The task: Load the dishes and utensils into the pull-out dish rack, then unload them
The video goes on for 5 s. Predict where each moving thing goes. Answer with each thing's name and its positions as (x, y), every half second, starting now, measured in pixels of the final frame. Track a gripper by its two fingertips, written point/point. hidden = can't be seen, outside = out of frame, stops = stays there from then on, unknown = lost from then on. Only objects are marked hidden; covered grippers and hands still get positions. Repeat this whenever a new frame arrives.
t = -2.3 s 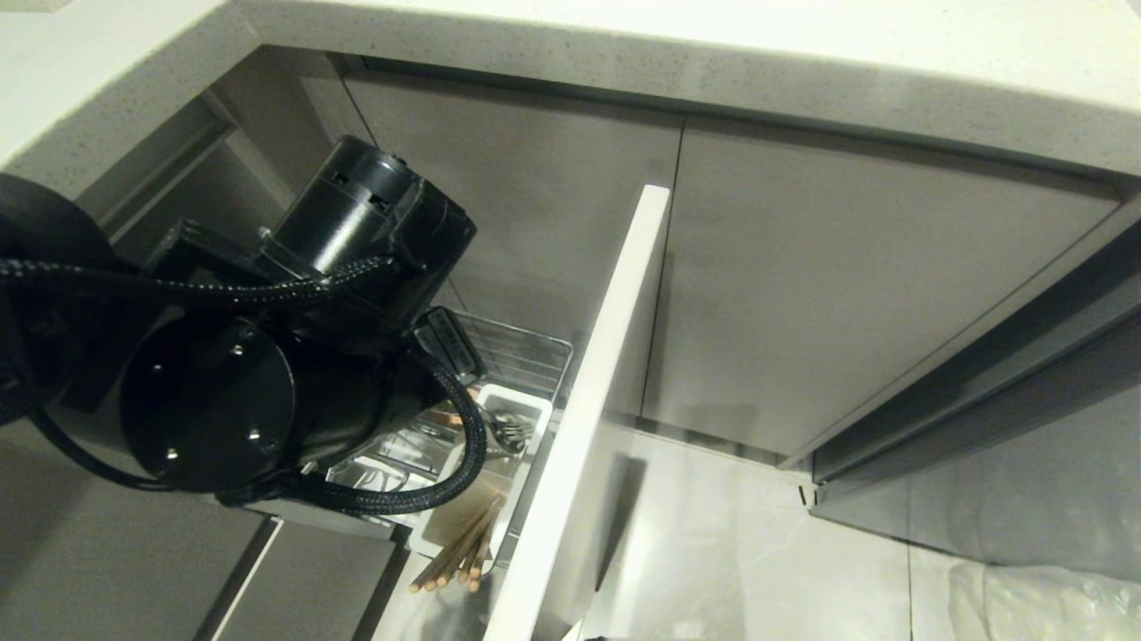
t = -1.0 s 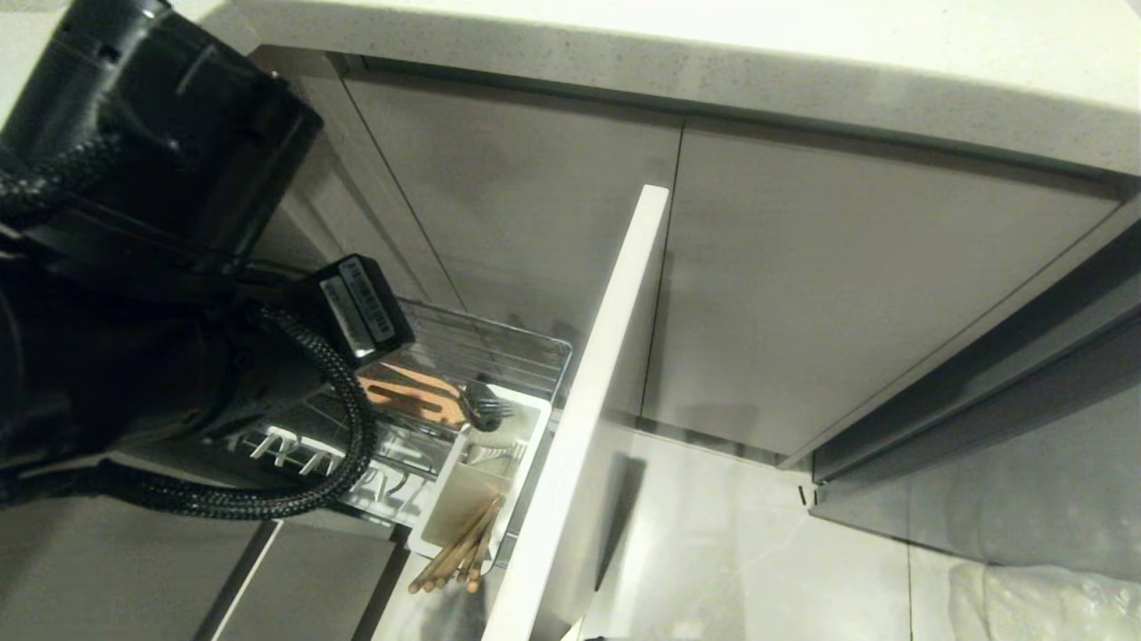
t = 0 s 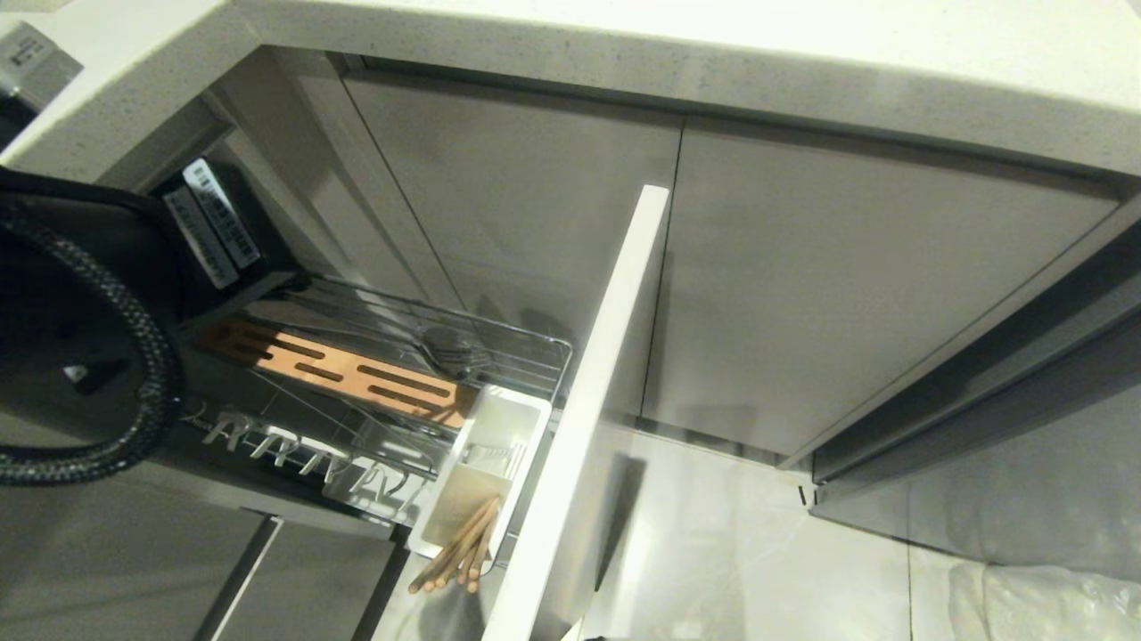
metal spoon: (357, 313) (267, 244) (171, 145) (118, 64) hidden hidden hidden hidden hidden hidden hidden
metal fork: (355, 324) (259, 258) (162, 163) (112, 85) hidden hidden hidden hidden hidden hidden hidden
robot's left gripper: (288, 281)/(292, 279) (145, 195)/(149, 192) outside outside stops

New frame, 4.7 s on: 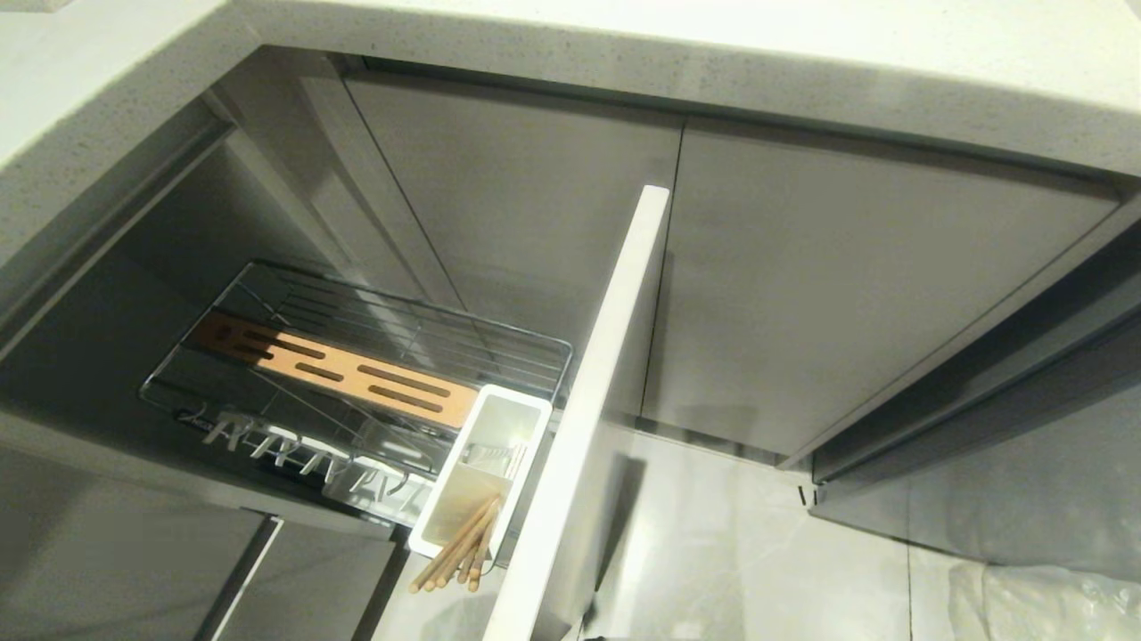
robot's left gripper: outside outside outside outside outside outside outside outside outside (17, 76)/(18, 74) (256, 313)/(258, 312)

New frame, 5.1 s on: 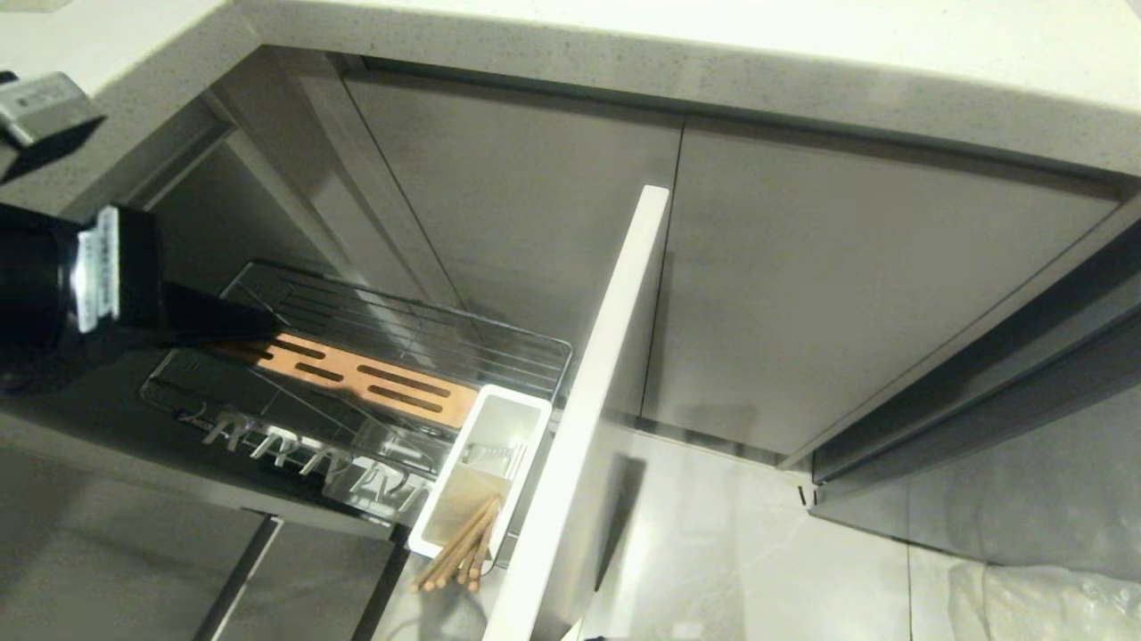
robot's left gripper: (271, 333)/(273, 332) (357, 473)/(359, 472) (383, 532)/(446, 524) (366, 551)/(465, 545) (346, 544)/(458, 540) (341, 547)/(460, 541) (321, 574)/(447, 570) (319, 580)/(445, 579) (298, 580)/(423, 588) (313, 589)/(432, 605) (324, 581)/(437, 601)

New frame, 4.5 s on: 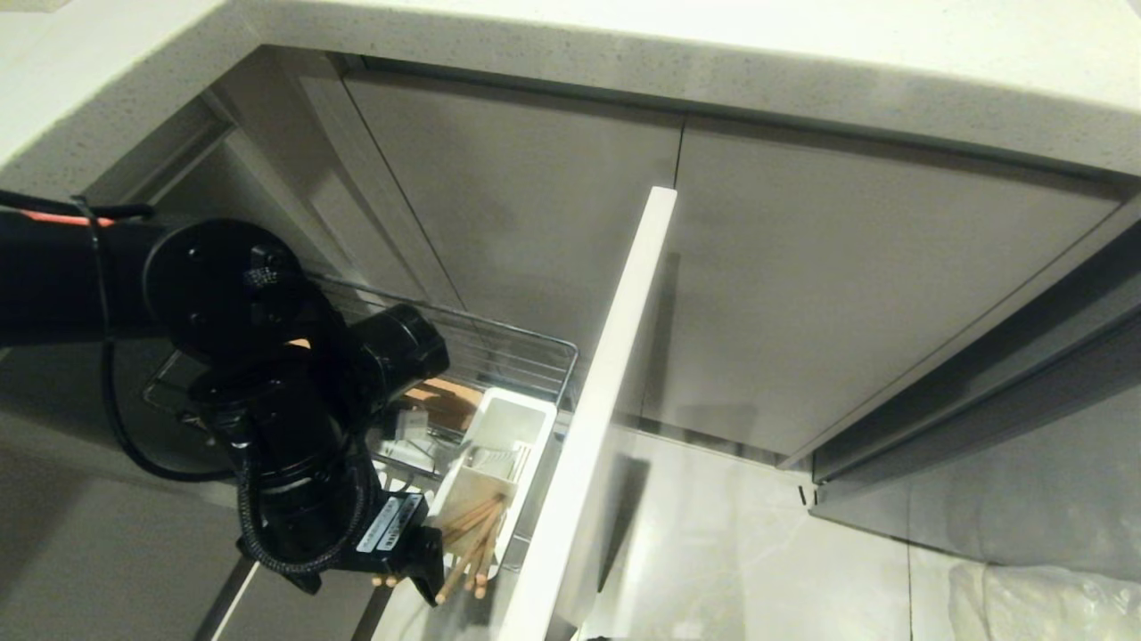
wooden chopsticks: (442, 540) (440, 540) (439, 541) (427, 539) (415, 537) (399, 530) (381, 524) (341, 525) (279, 520) (207, 496) (118, 318)
pull-out dish rack drawer: (444, 420) (444, 420) (444, 420) (437, 418) (427, 415) stops
robot's left gripper: (311, 590)/(430, 606) (324, 581)/(436, 602) (332, 575)/(444, 593) (346, 574)/(432, 587) (386, 580)/(395, 581) (383, 578)/(392, 579) (366, 566)/(375, 566) (328, 573)/(338, 574) (274, 568)/(284, 569) (212, 555)/(223, 556) (74, 499)/(81, 499)

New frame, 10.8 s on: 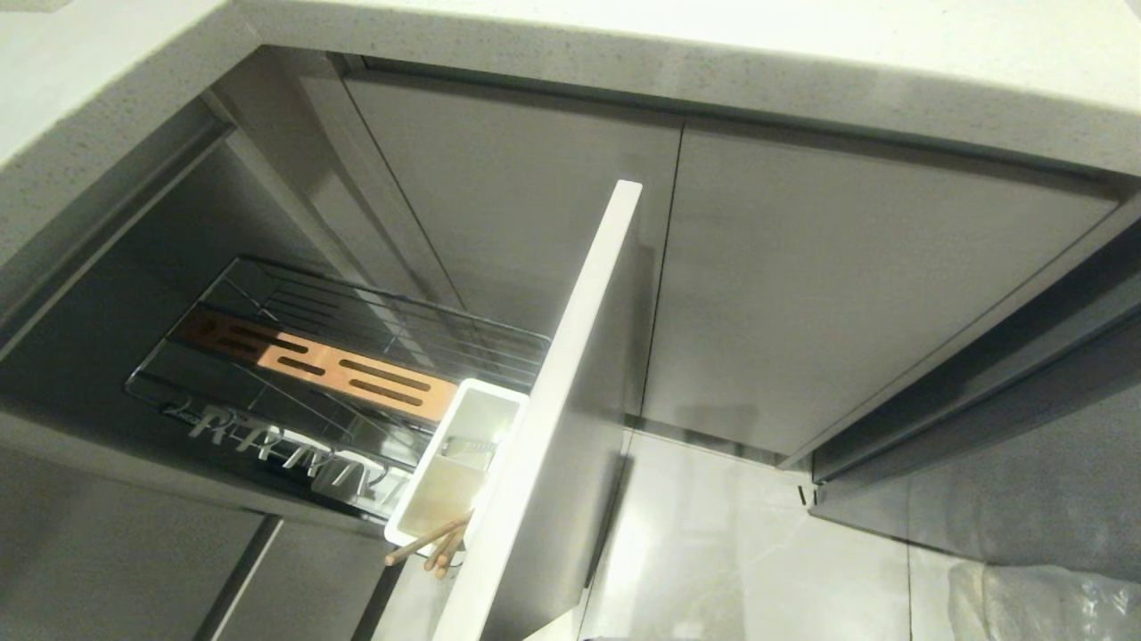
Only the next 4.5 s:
pull-out dish rack drawer: (419, 413) (419, 413) (419, 413) (419, 413) (412, 410) (384, 397) (357, 384) (304, 369) (262, 355) (230, 343)
robot's left gripper: outside outside (401, 297)/(402, 296) (589, 491)/(592, 492) (564, 505)/(567, 505) (515, 456)/(517, 456) (382, 406)/(385, 406) (228, 374)/(231, 375) (122, 342)/(125, 342) (157, 342)/(160, 342)

